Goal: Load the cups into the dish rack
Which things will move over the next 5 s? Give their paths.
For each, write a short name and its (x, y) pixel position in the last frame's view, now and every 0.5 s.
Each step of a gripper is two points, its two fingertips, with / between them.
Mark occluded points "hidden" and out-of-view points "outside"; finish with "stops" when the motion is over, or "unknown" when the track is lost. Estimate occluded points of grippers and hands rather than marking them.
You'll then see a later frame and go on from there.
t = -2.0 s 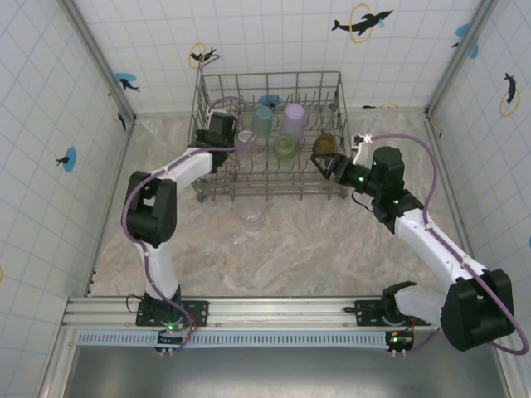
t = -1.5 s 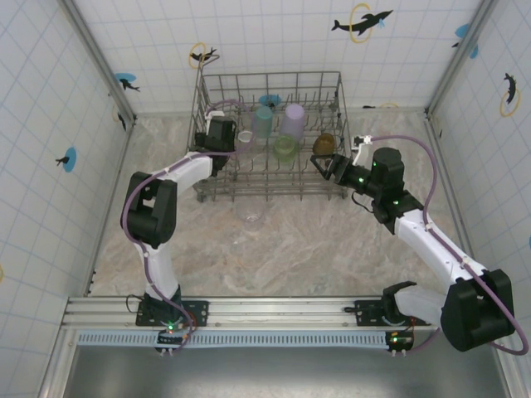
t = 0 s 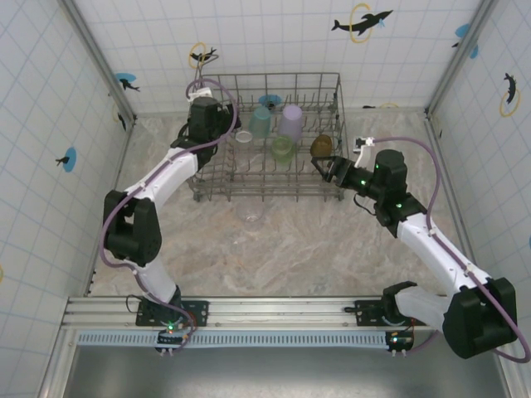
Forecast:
robot's left gripper: (206, 117)/(234, 108) (203, 107)/(230, 97) (179, 127)/(207, 114) (171, 155)/(200, 142) (191, 185)/(219, 177) (206, 199)/(228, 195) (225, 213)/(243, 212) (232, 213)/(243, 212) (238, 211)/(239, 211) (236, 210)/(237, 210) (238, 206)/(239, 206)
robot's right gripper: (313, 159)/(327, 164) (308, 168)/(325, 172) (307, 173)/(326, 176) (311, 179)/(332, 182) (312, 181)/(334, 184) (310, 184)/(332, 189) (307, 185)/(329, 190) (307, 183)/(329, 187) stops

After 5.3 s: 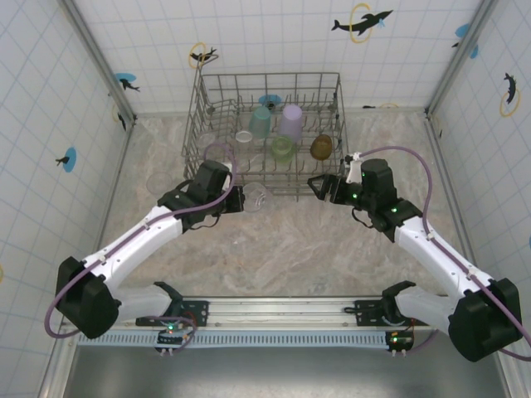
clear plastic cup: (256, 197) (269, 186) (280, 178) (289, 146) (286, 135) (287, 133) (289, 131) (290, 130) (291, 129) (287, 131) (282, 129)
robot's left gripper: (242, 198)/(243, 198) (253, 186)/(254, 186) (263, 176)/(264, 176) (271, 145)/(272, 145) (269, 133)/(270, 133) (269, 131)/(270, 132) (271, 129)/(272, 129) (275, 128)/(276, 128) (275, 129)/(276, 129) (270, 133)/(276, 134) (257, 131)/(271, 132)
robot's right gripper: (309, 181)/(331, 185) (310, 182)/(332, 187) (312, 181)/(333, 186) (315, 159)/(330, 168) (313, 129)/(321, 143) (307, 116)/(309, 136) (299, 111)/(298, 133) (301, 108)/(297, 127) (302, 108)/(297, 125) (298, 110)/(294, 126) (293, 109)/(290, 125)

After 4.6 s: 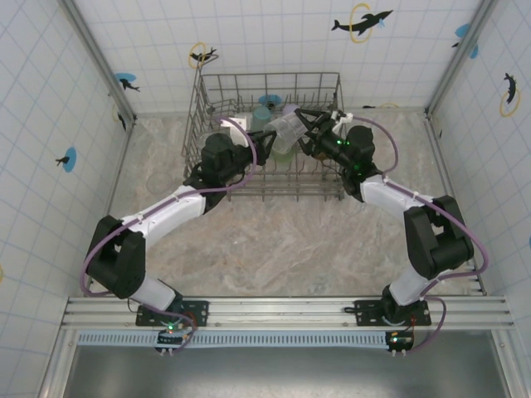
clear plastic cup: (285, 131) (281, 129) (276, 126) (270, 124) (259, 124) (245, 128) (228, 138) (210, 148) (202, 164) stops
robot's left gripper: (268, 132)/(276, 133) (254, 130)/(269, 131) (248, 132)/(266, 133) (235, 133)/(259, 133) (212, 132)/(243, 130) (178, 125)/(209, 115) (162, 129)/(192, 116) (153, 131)/(183, 118) (155, 137)/(185, 125) stops
robot's right gripper: (297, 110)/(293, 127) (291, 109)/(288, 124) (285, 109)/(283, 125) (280, 100)/(280, 115) (266, 102)/(271, 115) (244, 110)/(254, 115) (213, 126)/(226, 121) (206, 150)/(218, 141) (195, 163)/(204, 150) stops

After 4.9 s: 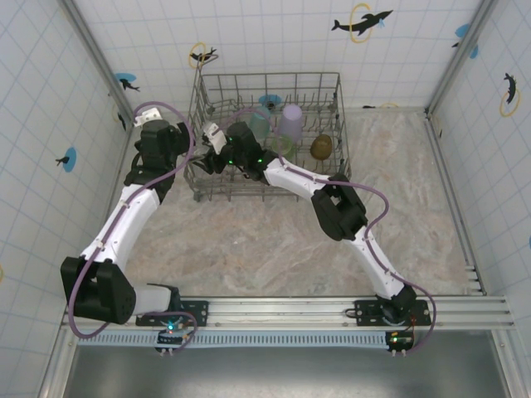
clear plastic cup: (201, 163) (201, 165) (201, 166) (200, 169) (200, 175) (200, 179) stops
robot's left gripper: (152, 138)/(182, 125) (150, 137)/(180, 124) (151, 139)/(180, 126) (150, 139)/(179, 126) (150, 139)/(179, 126) (143, 141)/(172, 127) (136, 150)/(164, 133) (134, 165)/(160, 147) (138, 182)/(163, 167) (153, 184)/(169, 174) (160, 184)/(171, 179)
robot's right gripper: (192, 160)/(203, 146) (194, 162)/(205, 148) (193, 163)/(205, 149) (192, 164)/(206, 150) (202, 166)/(220, 150) (211, 162)/(231, 144) (230, 167)/(251, 147) (269, 183)/(292, 168) (289, 190)/(311, 177) (293, 193)/(316, 182) (294, 191)/(317, 182)

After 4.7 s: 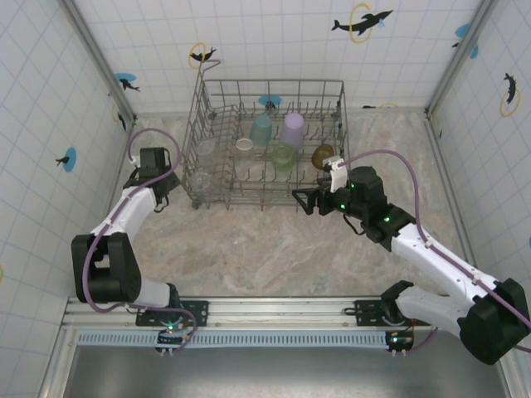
clear plastic cup: hidden hidden hidden hidden hidden hidden hidden hidden (166, 164) (181, 136) (197, 114)
robot's left gripper: (155, 186)/(170, 177) (162, 183)/(172, 179) (163, 183)/(175, 178) (161, 175)/(175, 170) (167, 185)/(181, 183) (169, 190)/(179, 188) (172, 191)/(173, 191) (164, 178)/(165, 178) (157, 150)/(159, 150) (168, 126)/(170, 126) (206, 119)/(207, 120)
robot's right gripper: (294, 192)/(316, 182) (294, 190)/(317, 182) (295, 189)/(318, 182) (293, 190)/(317, 183) (292, 190)/(315, 184) (292, 189)/(315, 184) (293, 189)/(316, 183) (293, 188)/(316, 182) (293, 188)/(315, 183) (287, 189)/(309, 184) (272, 170)/(290, 168)

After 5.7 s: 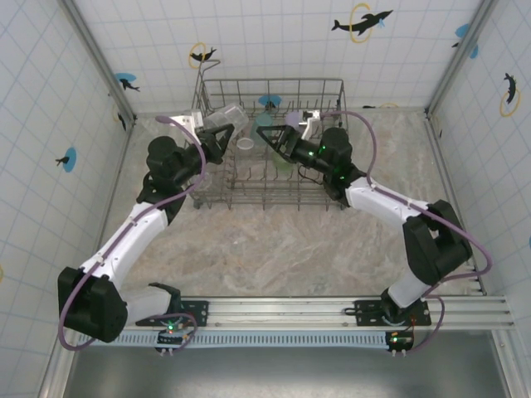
clear plastic cup: (227, 122) (233, 127) (236, 128) (232, 119) (229, 111) (224, 109) (218, 116) (215, 121) (214, 124) stops
robot's left gripper: (232, 127)/(233, 127) (237, 132)/(238, 132) (242, 132)/(243, 132) (241, 129)/(246, 129) (223, 123)/(247, 124) (189, 122)/(219, 115) (172, 122)/(204, 113) (171, 123)/(204, 115) (170, 125)/(203, 118) (170, 129)/(202, 121) (169, 130)/(201, 122)
robot's right gripper: (259, 129)/(268, 138) (252, 114)/(256, 129) (245, 112)/(247, 128) (245, 110)/(244, 123) (239, 96)/(242, 106) (228, 96)/(240, 99) (213, 111)/(229, 105) (209, 116)/(224, 106) (207, 125)/(222, 114) (203, 125)/(217, 114) (204, 127)/(218, 117)

